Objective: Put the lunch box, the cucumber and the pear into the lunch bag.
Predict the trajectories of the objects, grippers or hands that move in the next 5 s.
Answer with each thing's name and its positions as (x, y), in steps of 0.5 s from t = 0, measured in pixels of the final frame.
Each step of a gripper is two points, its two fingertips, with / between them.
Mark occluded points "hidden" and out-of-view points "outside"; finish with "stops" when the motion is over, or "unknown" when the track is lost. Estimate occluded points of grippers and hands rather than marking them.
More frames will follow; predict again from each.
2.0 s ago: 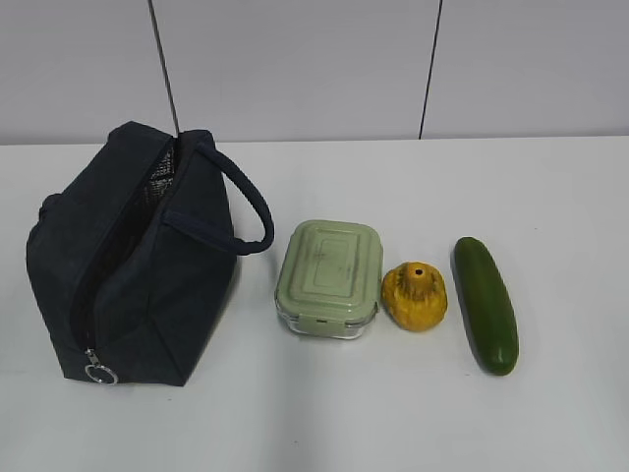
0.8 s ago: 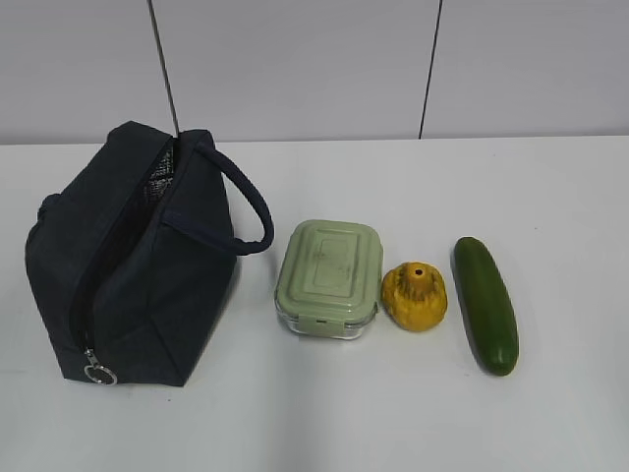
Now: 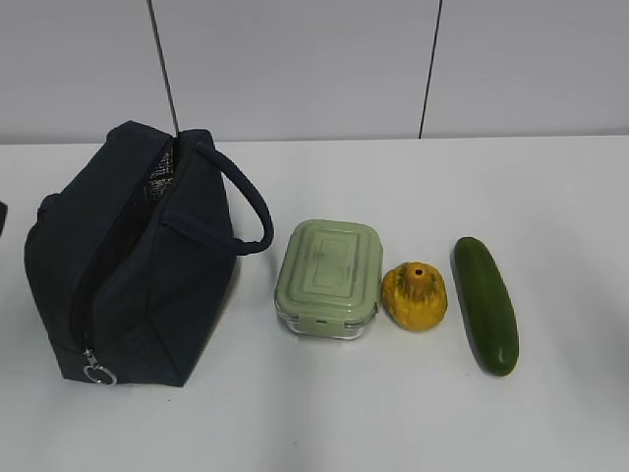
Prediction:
green cucumber: (486, 305) (486, 305) (486, 305) (486, 305) (491, 307) (500, 312) (503, 251) (410, 158) (143, 52) (139, 114) hidden
robot's left gripper: outside (19, 208)/(57, 214) (18, 204)/(57, 211) (19, 199)/(58, 205) (19, 198)/(58, 204) (21, 210)/(58, 217) (34, 239)/(67, 245) (71, 260)/(72, 260) (75, 257)/(75, 257) stops
robot's right gripper: outside (601, 230)/outside (504, 228)/(558, 228) (466, 251)/(515, 248) (455, 291)/(499, 286) (469, 294)/(502, 289) (471, 232)/(505, 226) (378, 136)/(410, 137) outside (106, 111)/(140, 106) (104, 96)/(155, 84)

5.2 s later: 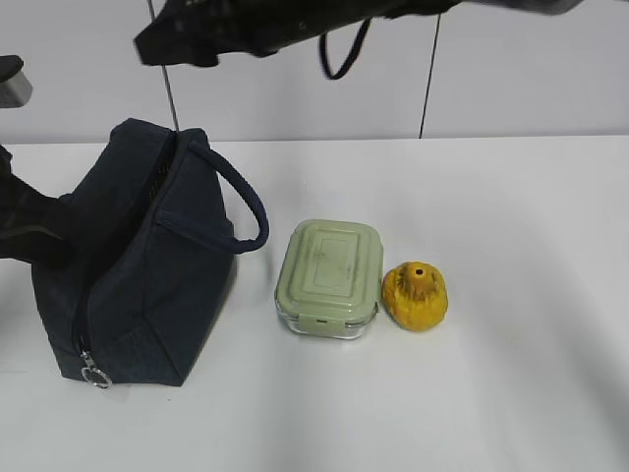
yellow pear: (415, 296) (415, 296) (415, 296) (415, 296) (419, 270) (197, 107) (152, 153) (141, 208) hidden hidden hidden
robot's right gripper: (157, 52)/(205, 45) (381, 160)/(423, 146) (396, 264)/(436, 246) (392, 298)/(429, 272) (416, 283)/(429, 272) (215, 79)/(232, 73) (145, 174)/(160, 167) (122, 196)/(165, 175) (279, 135)/(320, 128) (366, 239)/(403, 255) (350, 258)/(383, 278)

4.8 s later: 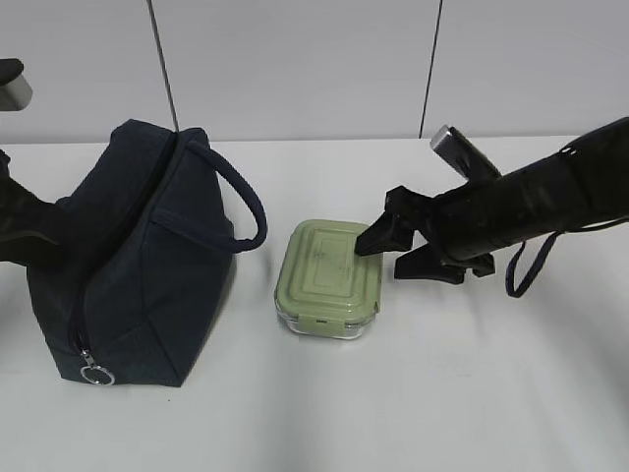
dark blue lunch bag: (136, 256) (136, 256) (136, 256) (136, 256) (136, 256) (139, 256) (144, 256) (148, 256) (149, 255) (139, 254) (125, 261)
green-lidded lunch box: (329, 279) (328, 280) (327, 280) (282, 225) (180, 99) (160, 102) (178, 166) (193, 214) (190, 216) (148, 204) (119, 222)
yellow pear: hidden hidden hidden hidden hidden hidden hidden (159, 292) (156, 292) (140, 295) (126, 304)
robot's right gripper: (355, 253)/(389, 273) (344, 277)/(375, 297) (338, 289)/(356, 302) (366, 223)/(385, 234) (234, 55)/(258, 68) (172, 110)/(197, 117) (210, 184)/(231, 177) (218, 219)/(239, 201) (222, 226)/(243, 207) (149, 181)/(177, 168) (115, 224)/(144, 210)

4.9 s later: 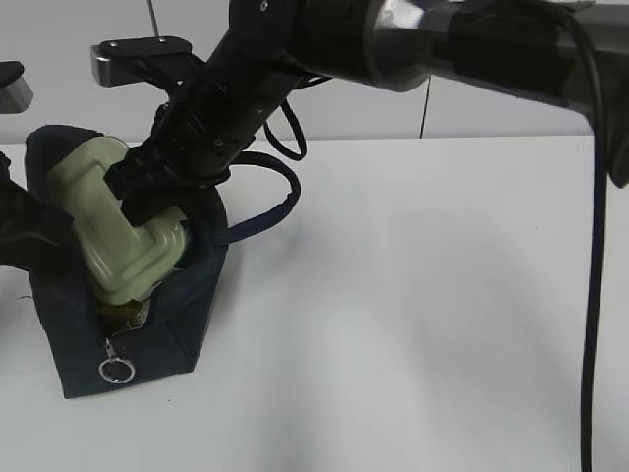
dark blue lunch bag: (126, 261) (122, 263) (117, 265) (113, 267) (172, 238) (235, 228) (248, 232) (260, 235) stops
green-lidded lunch box: (118, 220) (122, 227) (127, 234) (132, 241) (184, 229) (240, 224) hidden hidden (276, 238) stops
robot's left gripper: (74, 266)/(74, 266) (75, 267)/(75, 267) (75, 267)/(75, 267) (75, 267)/(75, 267) (100, 226)/(100, 226) (194, 201)/(194, 201) (199, 203)/(220, 207) (156, 165)/(184, 177) (73, 239)/(105, 256) (45, 225)/(78, 244) (47, 229)/(78, 246)
robot's right gripper: (125, 216)/(154, 203) (80, 235)/(132, 208) (123, 160)/(172, 139) (166, 210)/(173, 206) (223, 180)/(224, 180) (313, 199)/(314, 198) (302, 185)/(345, 168) (273, 183)/(325, 157) (236, 322)/(282, 284) (208, 402)/(246, 365) (190, 382)/(225, 353)

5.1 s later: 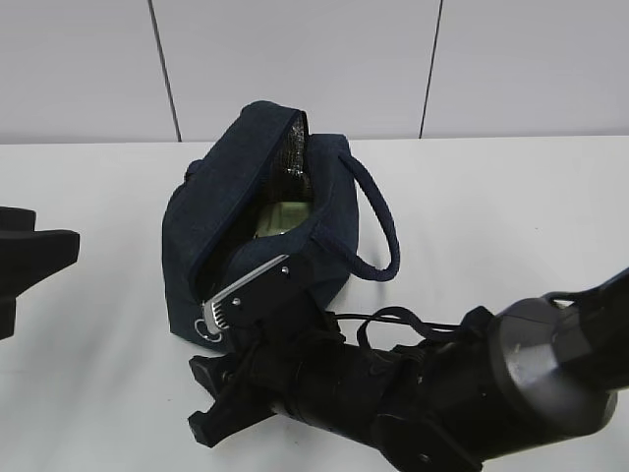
dark blue lunch bag: (262, 236) (262, 236) (261, 236) (267, 239) (267, 237) (267, 239) (267, 240) (267, 240) (267, 243) (265, 250) (269, 255)
robot's left gripper: (48, 229)/(78, 245) (48, 228)/(79, 244) (49, 228)/(78, 243) (41, 218)/(72, 231) (65, 241)/(89, 251) (139, 303)/(157, 321) (177, 293)/(196, 326) (189, 303)/(211, 331) (214, 307)/(219, 312) (217, 309)/(218, 310) (217, 328)/(217, 329)
robot's right gripper: (195, 380)/(230, 352) (190, 374)/(224, 347) (184, 360)/(205, 344) (210, 364)/(211, 363) (202, 320)/(203, 319) (203, 290)/(203, 290) (207, 295)/(207, 295) (208, 298)/(209, 297) (210, 300)/(210, 300) (191, 236)/(191, 236) (277, 122)/(278, 122)

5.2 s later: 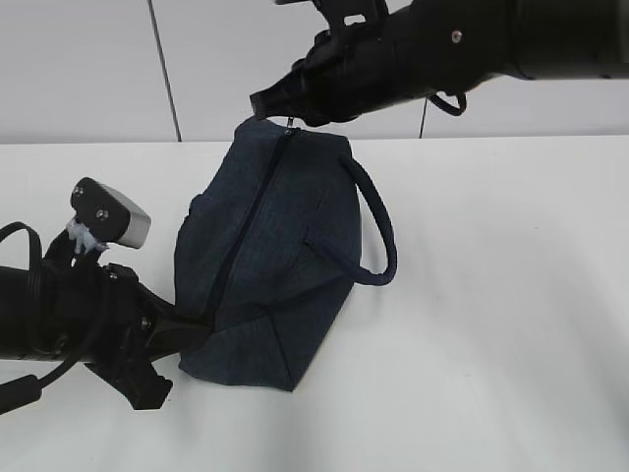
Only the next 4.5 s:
dark blue lunch bag: (270, 258) (273, 265) (272, 261) (271, 260) (271, 259) (270, 256) (270, 249) (268, 246) (259, 246) (255, 246)
robot's left gripper: (216, 335)/(217, 336) (216, 335)/(216, 336) (186, 232)/(210, 256) (239, 124)/(266, 126) (255, 132)/(280, 134) (289, 138)/(294, 138) (290, 131)/(293, 131) (281, 110)/(284, 111) (272, 105)/(294, 110) (223, 139)/(247, 150)
robot's right gripper: (289, 108)/(290, 108) (322, 138)/(323, 138) (314, 129)/(314, 128) (314, 126)/(314, 126) (313, 118)/(314, 118) (313, 121)/(313, 121) (318, 119)/(319, 119) (324, 152)/(324, 152) (314, 117)/(346, 117) (337, 95)/(374, 92)

